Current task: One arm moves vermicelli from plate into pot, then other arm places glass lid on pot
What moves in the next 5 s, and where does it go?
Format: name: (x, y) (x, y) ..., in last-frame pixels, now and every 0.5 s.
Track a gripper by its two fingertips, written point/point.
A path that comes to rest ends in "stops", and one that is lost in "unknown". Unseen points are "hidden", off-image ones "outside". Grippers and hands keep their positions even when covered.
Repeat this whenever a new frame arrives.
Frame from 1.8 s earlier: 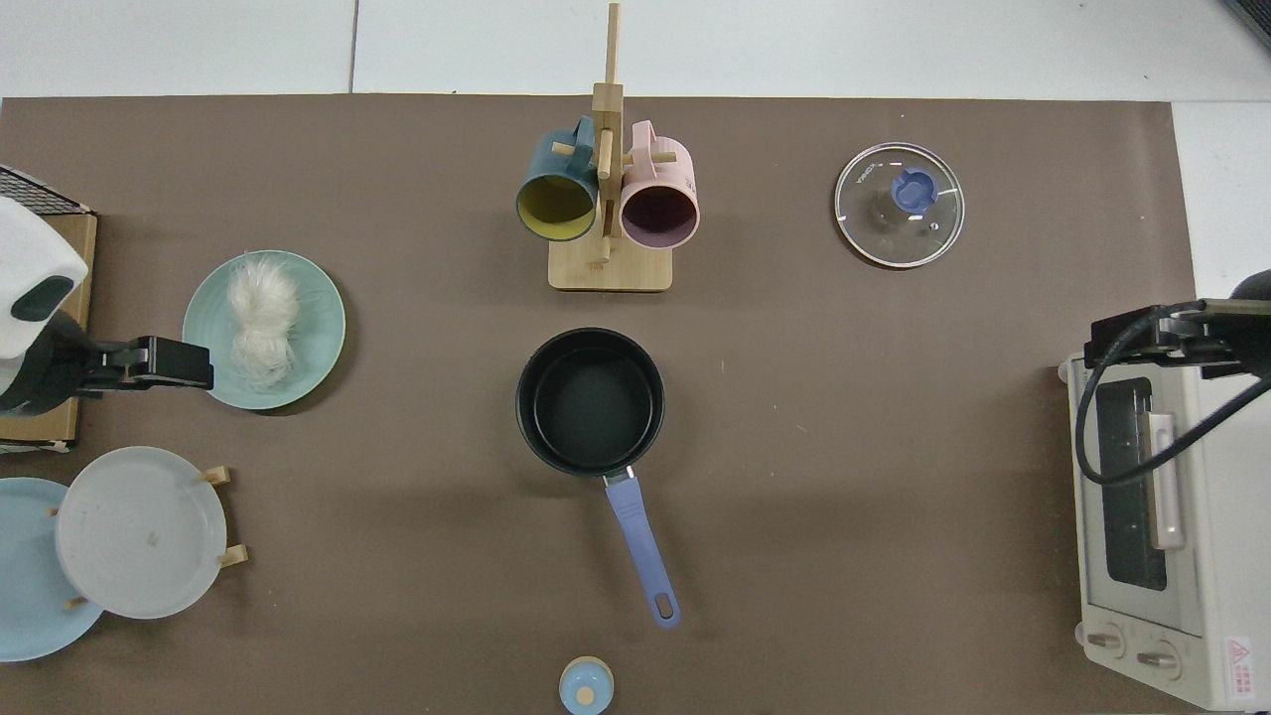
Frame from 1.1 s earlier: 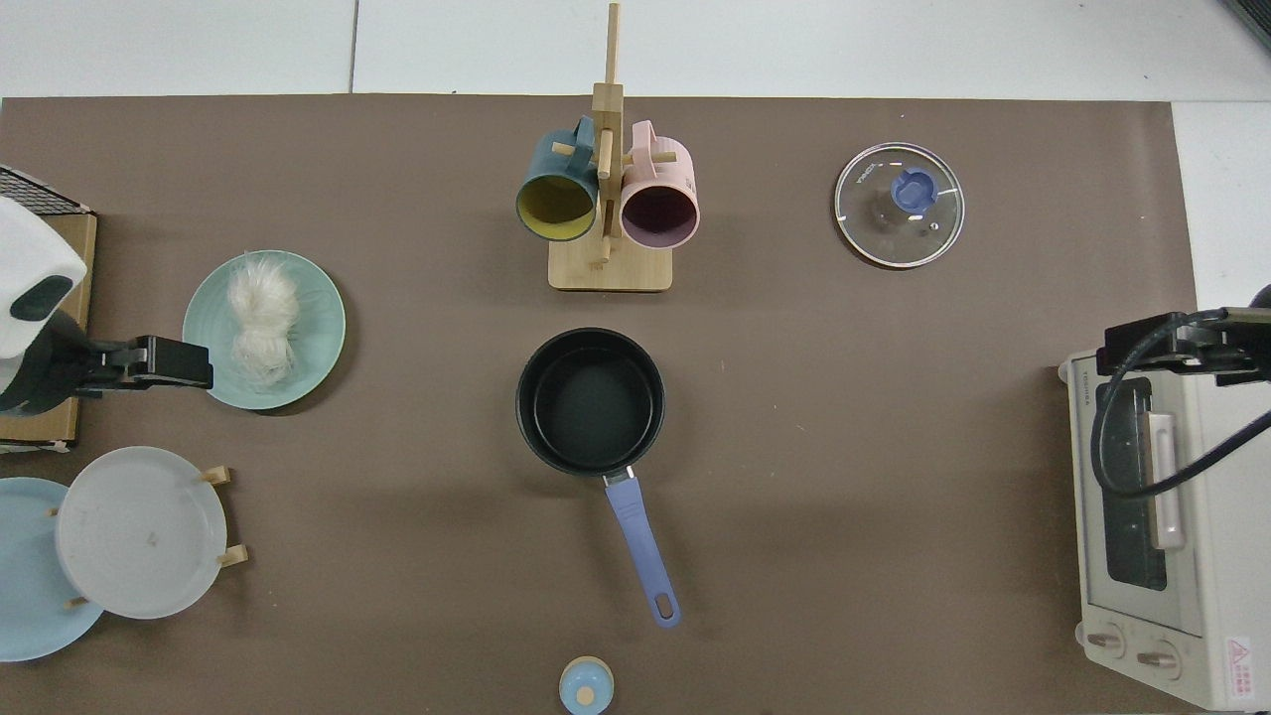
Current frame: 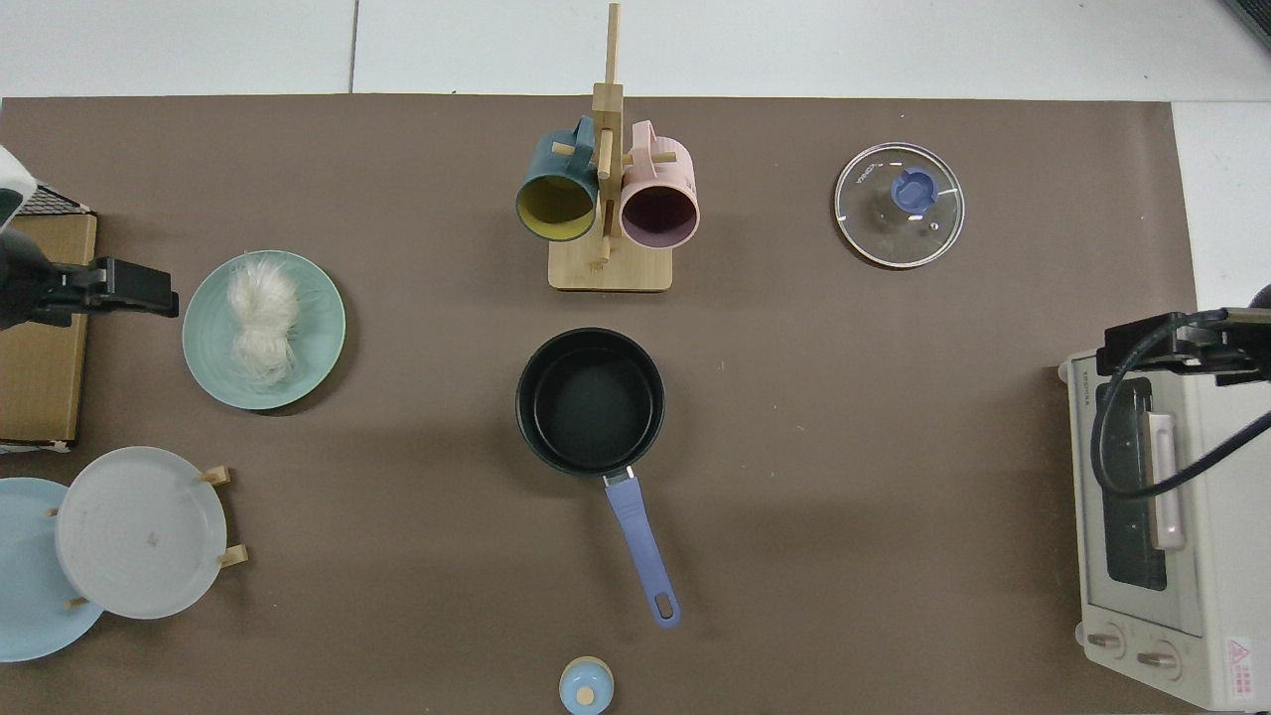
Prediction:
white vermicelli bundle: (262, 322) (262, 322) (262, 322) (262, 322) (262, 322) (250, 315) (327, 322) (415, 344) (530, 391) (587, 419) (592, 423)
glass lid with blue knob: (898, 205) (898, 205) (898, 205) (898, 205) (898, 205) (898, 205) (898, 205) (898, 205) (898, 202) (905, 180) (919, 187)
left gripper: (171, 278)/(177, 312) (210, 240)/(215, 272) (271, 242)/(273, 272) (285, 258)/(289, 294) (286, 267)/(292, 308) (268, 252)/(274, 289) (342, 246)/(348, 282) (437, 265)/(442, 298) (562, 323)/(563, 348) (622, 359)/(622, 380) (628, 367)/(628, 388)
right gripper: (1106, 332)/(1098, 369) (1114, 322)/(1104, 357) (1044, 212)/(1037, 249) (957, 180)/(954, 215) (907, 171)/(905, 205) (898, 172)/(896, 206) (898, 174)/(896, 207) (904, 176)/(902, 207) (906, 174)/(904, 202) (911, 152)/(909, 181) (923, 157)/(921, 188)

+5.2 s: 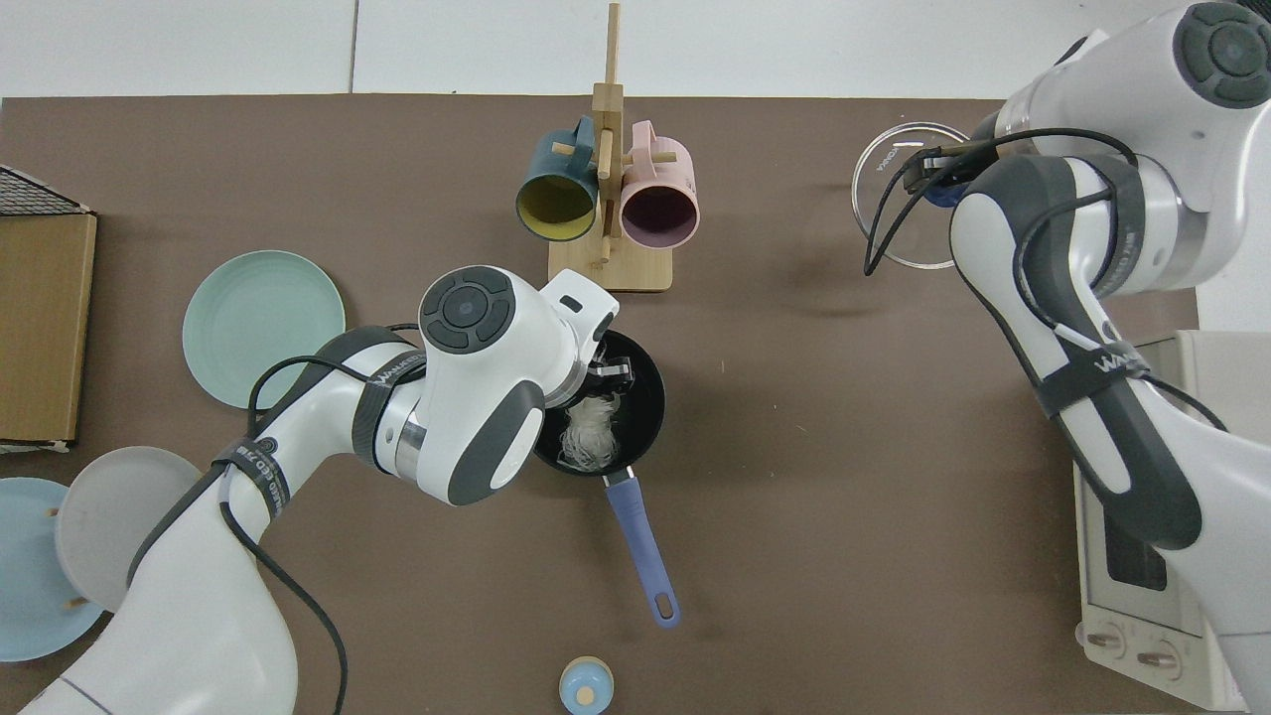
glass lid with blue knob: (924, 195) (951, 254) (788, 346) (669, 391) hidden hidden hidden hidden hidden hidden (588, 399)
left gripper: (628, 367)/(628, 389) (626, 334)/(633, 371) (349, 292)/(352, 336) (149, 301)/(158, 341) (173, 319)/(179, 353) (183, 318)/(187, 350) stops
right gripper: (927, 163)/(925, 195) (953, 220)/(951, 252) (770, 319)/(769, 353) (636, 370)/(636, 403) (597, 372)/(597, 405) (582, 378)/(582, 410) (584, 379)/(584, 411) (586, 379)/(586, 411) (586, 378)/(586, 413) (586, 374)/(586, 416) (586, 354)/(586, 397)

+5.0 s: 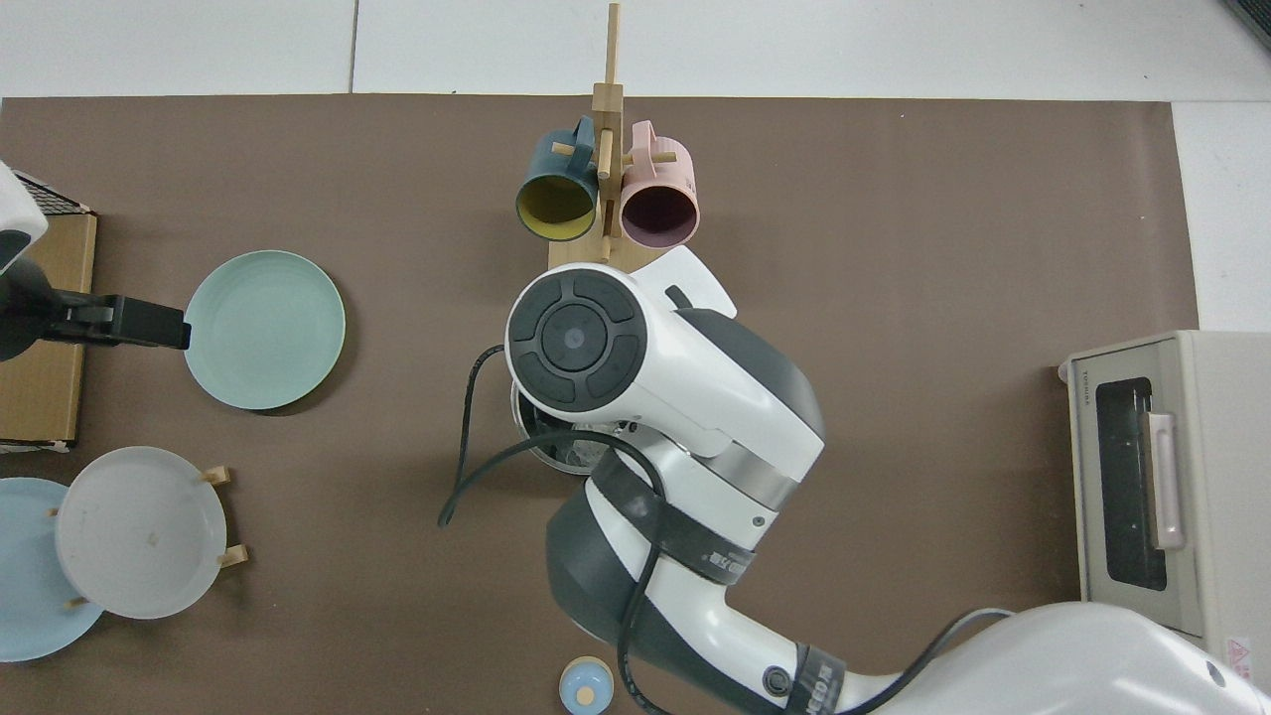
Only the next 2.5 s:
right gripper: (578, 360)/(578, 403) (685, 284)/(683, 320) (961, 264)/(957, 300) (1005, 286)/(1003, 322) (1012, 306)/(1010, 341) (1017, 318)/(1015, 353)

